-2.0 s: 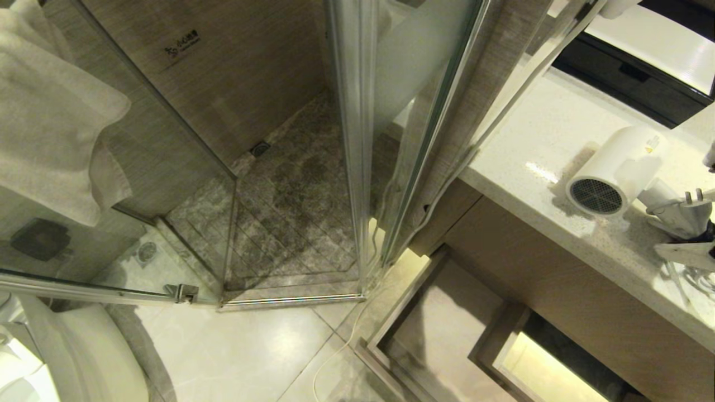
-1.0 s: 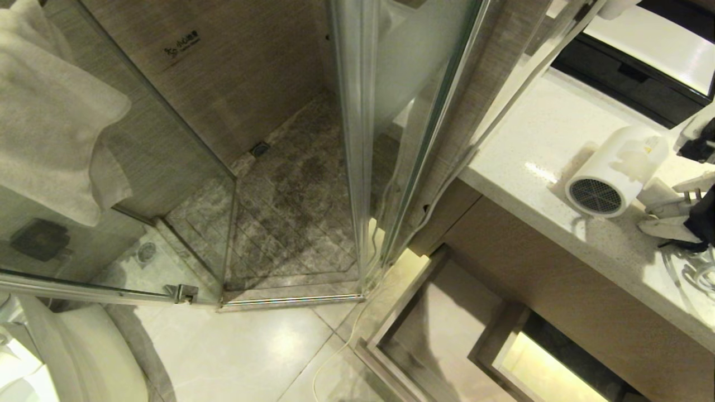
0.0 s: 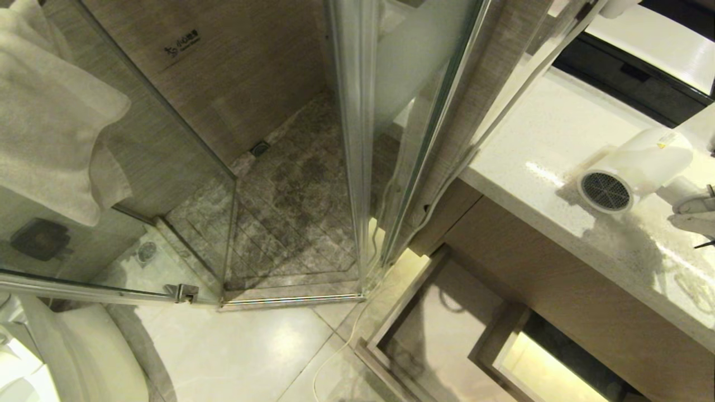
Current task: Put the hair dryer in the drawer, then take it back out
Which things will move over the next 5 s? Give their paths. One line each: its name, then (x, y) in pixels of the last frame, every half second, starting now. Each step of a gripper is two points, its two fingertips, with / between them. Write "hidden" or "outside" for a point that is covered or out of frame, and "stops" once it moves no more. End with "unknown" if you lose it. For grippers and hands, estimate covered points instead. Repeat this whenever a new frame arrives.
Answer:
white hair dryer: (654, 183) (674, 194) (688, 201) (694, 203) (700, 206) (702, 207) (706, 209) (709, 237) (711, 275) (706, 312) (695, 328)
wooden drawer: (503, 377) (503, 377) (501, 371) (497, 354) (498, 335) (497, 318) (498, 305) (498, 303) (498, 301) (485, 293) (458, 275)
robot's right gripper: (678, 216)/(703, 192) (709, 231)/outside outside outside outside outside outside outside outside outside outside

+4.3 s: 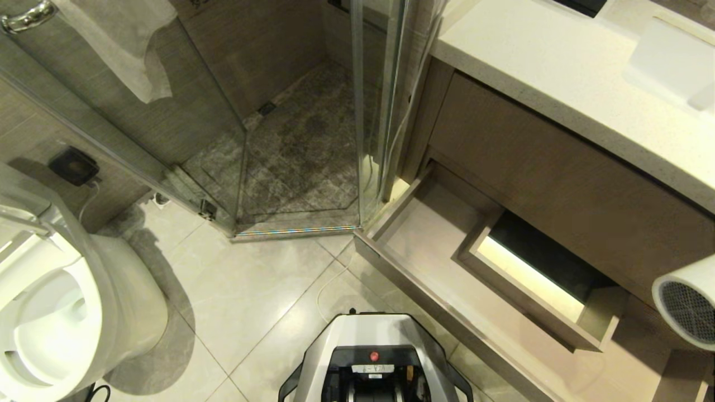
white hair dryer: (711, 304) (700, 321) (690, 337) (679, 352) (670, 357) (664, 363) stops
wooden drawer: (498, 301) (471, 284) (443, 266) (416, 247) (410, 246) (407, 246) (407, 246) (407, 245) (408, 242) (411, 237) (416, 234)

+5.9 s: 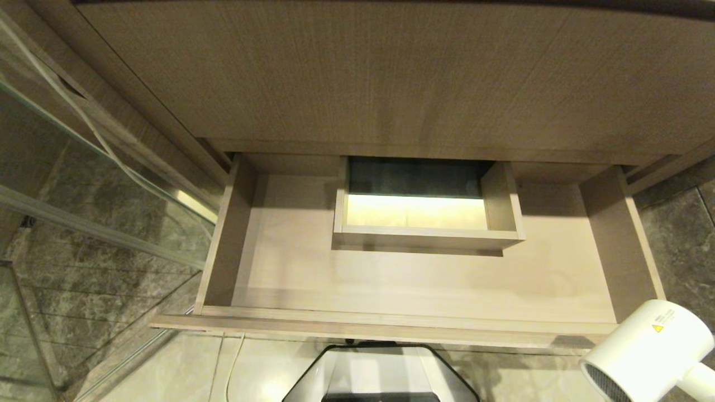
white hair dryer: (661, 361) (661, 360) (658, 341) (647, 289) (632, 244) (613, 231) (590, 222) stops
wooden drawer: (423, 254) (428, 265) (430, 275) stops
robot's right gripper: outside outside outside (711, 295)/outside (674, 239)/(693, 235) (639, 222)/(655, 219) (614, 214)/(637, 208) (614, 218)/(655, 205) (705, 243)/outside outside outside

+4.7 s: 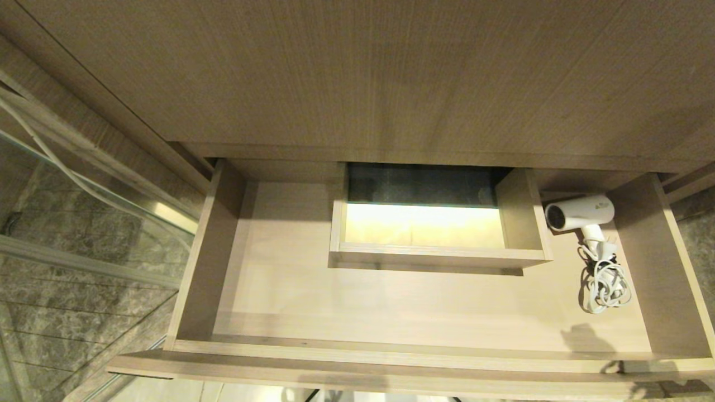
white hair dryer: (589, 224) (589, 224) (589, 224) (581, 209) hidden hidden hidden hidden hidden hidden hidden
wooden drawer: (430, 276) (430, 276) (430, 276) (430, 251) (428, 198) (426, 168) stops
robot's right gripper: outside outside outside (709, 352)/(711, 351) (693, 264)/(694, 264) (699, 278)/(701, 277) (700, 286)/(702, 286) outside outside outside outside

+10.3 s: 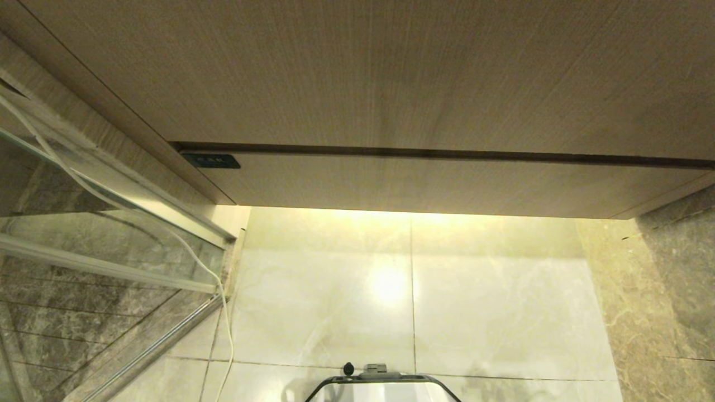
wooden drawer: (426, 164) (426, 164) (426, 164) (426, 164) (426, 164) (426, 164) (426, 164) (426, 164) (426, 164) (426, 176) (427, 189)
robot's right gripper: outside (632, 351)/(645, 272) (557, 291)/(567, 218) (531, 259)/(534, 195) (517, 224)/(523, 166) (513, 219)/(521, 163) (508, 214)/(518, 159) (501, 211)/(513, 158) (500, 215)/(511, 163) (514, 233)/(528, 183) (526, 247)/(540, 196)

